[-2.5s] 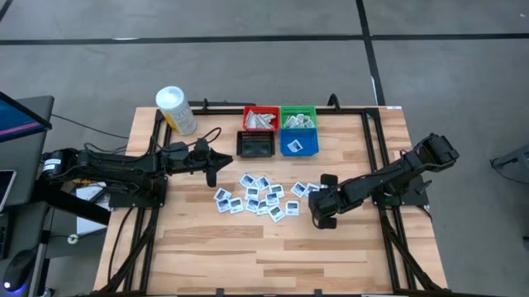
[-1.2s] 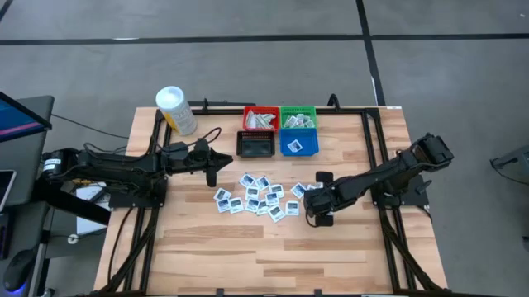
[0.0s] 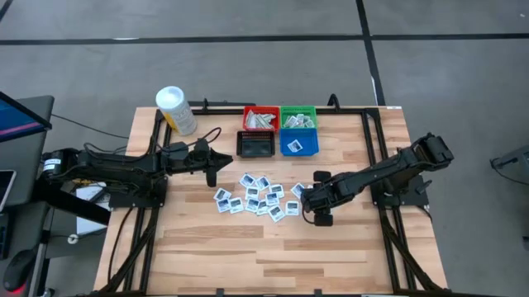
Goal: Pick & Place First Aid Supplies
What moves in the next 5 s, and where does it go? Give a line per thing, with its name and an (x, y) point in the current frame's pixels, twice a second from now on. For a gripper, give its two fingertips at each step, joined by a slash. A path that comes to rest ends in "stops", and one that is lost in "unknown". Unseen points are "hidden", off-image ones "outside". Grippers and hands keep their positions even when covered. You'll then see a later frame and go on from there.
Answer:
white and blue wipe packet: (313, 190) (313, 190) (314, 192) (315, 192) hidden hidden hidden hidden (302, 145) stops
robot's left gripper: (232, 158)/(233, 160) (232, 158)/(233, 160) (232, 158)/(233, 160) (232, 158)/(233, 160) (232, 158)/(233, 160) (232, 158)/(233, 160) (232, 158)/(233, 160) (232, 158)/(233, 160) (228, 147)/(229, 149) (225, 139)/(227, 142) (225, 140)/(227, 143)
robot's right gripper: (314, 204)/(314, 195) (315, 205)/(315, 198) (318, 204)/(318, 198) (318, 202)/(318, 202) (311, 200)/(311, 200) (299, 175)/(299, 175) (305, 142)/(305, 142) (307, 140)/(306, 137) (317, 159)/(318, 154) (328, 187)/(328, 183) (331, 192)/(330, 188)

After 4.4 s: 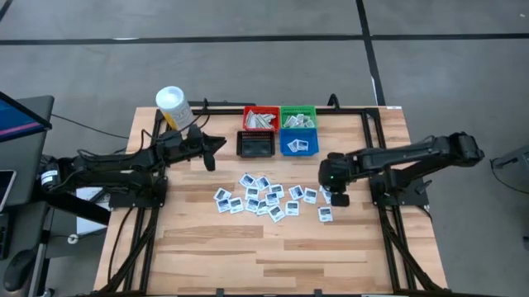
white and blue wipe packet: (326, 186) hidden hidden hidden hidden hidden hidden hidden hidden (299, 146) (299, 146)
robot's right gripper: (327, 185)/(327, 181) (330, 192)/(330, 188) (331, 193)/(330, 188) (331, 194)/(331, 190) (333, 194)/(332, 190) (331, 187)/(331, 187) (310, 165)/(310, 165) (304, 146)/(304, 145) (299, 148)/(299, 145) (299, 185)/(297, 181) (303, 198)/(301, 194)

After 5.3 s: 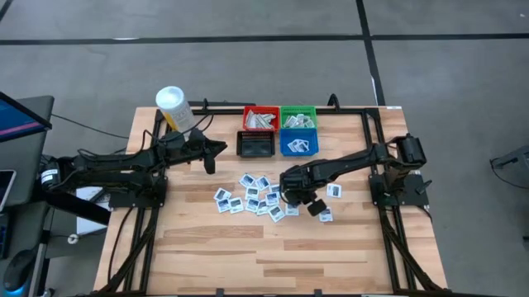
robot's left gripper: (226, 144)/(227, 146) (226, 144)/(227, 146) (226, 144)/(227, 146) (226, 144)/(227, 146) (226, 144)/(227, 146) (226, 144)/(227, 146) (226, 144)/(227, 146) (226, 144)/(227, 146) (227, 152)/(228, 155) (224, 175)/(224, 178) (219, 195)/(219, 199)
robot's right gripper: (301, 198)/(299, 194) (300, 198)/(298, 194) (301, 198)/(299, 195) (300, 197)/(300, 196) (298, 190)/(298, 190) (292, 176)/(292, 176) (296, 149)/(296, 149) (298, 144)/(297, 142) (298, 148)/(297, 144) (294, 158)/(294, 154) (292, 155)/(292, 151)

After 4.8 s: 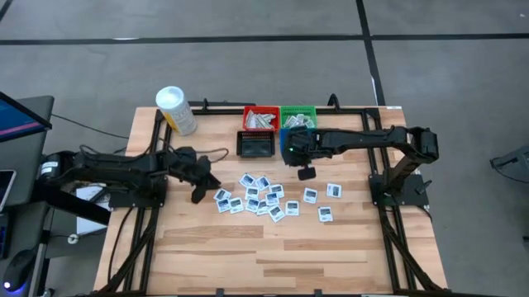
white and blue wipe packet: (223, 205) (223, 205) (223, 205) (223, 205) (223, 205) (224, 205) (226, 204) (227, 203) (233, 203) (240, 204) (243, 202)
robot's left gripper: (220, 184)/(220, 188) (216, 208)/(216, 212) (219, 210)/(219, 214) (224, 208)/(225, 213) (227, 206)/(228, 214) (225, 204)/(227, 212) (226, 207)/(227, 211) (228, 207)/(228, 208) (233, 203)/(233, 204) (236, 206)/(236, 206) (240, 201)/(240, 201)
robot's right gripper: (295, 156)/(294, 152) (280, 161)/(280, 157) (276, 191)/(277, 187) (284, 203)/(286, 199) (286, 202)/(287, 198) (287, 202)/(288, 198) (287, 202)/(288, 198) (287, 202)/(288, 198) (275, 195)/(276, 191) (254, 202)/(254, 197) (252, 204)/(251, 199)

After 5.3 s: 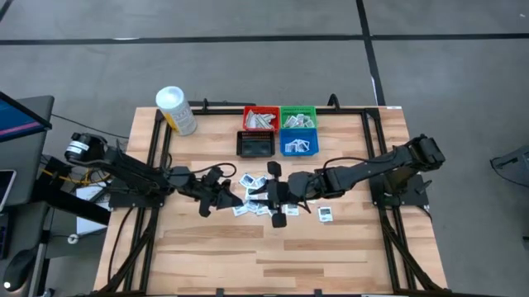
white and blue wipe packet: (245, 201) (245, 201) (247, 198) (250, 195) (260, 182) hidden hidden hidden hidden (298, 144) (298, 144)
robot's left gripper: (243, 203)/(243, 204) (244, 203)/(243, 203) (244, 200)/(244, 200) (247, 189)/(246, 190) (234, 168)/(234, 172) (232, 166)/(232, 170) (230, 151)/(232, 154) (231, 145)/(233, 147) (232, 160)/(233, 162) (232, 171)/(233, 173) (231, 173)/(232, 176)
robot's right gripper: (250, 200)/(250, 195) (251, 205)/(250, 194) (249, 198)/(249, 194) (250, 197)/(250, 197) (260, 182)/(260, 182) (289, 147)/(289, 147) (297, 136)/(297, 136) (297, 140)/(297, 139) (296, 144)/(297, 136) (274, 174)/(275, 168) (273, 198)/(272, 191)

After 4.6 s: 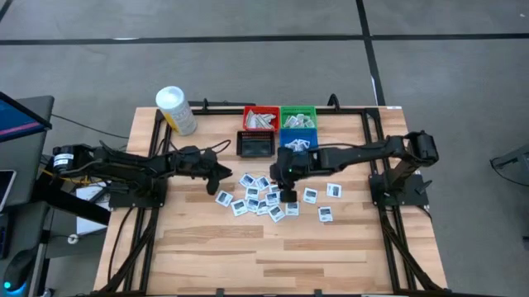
white and blue wipe packet: (272, 199) (272, 199) (272, 199) (272, 199) (272, 199) (272, 199) (272, 199) (271, 198) (270, 187) (279, 162) (296, 136)
robot's right gripper: (271, 180)/(271, 174) (271, 199)/(271, 192) (266, 201)/(265, 194) (266, 198)/(264, 192) (265, 198)/(264, 192) (268, 197)/(266, 192) (269, 199)/(267, 194) (268, 196)/(268, 196) (262, 185)/(262, 185) (274, 154)/(274, 154) (294, 133)/(294, 133)

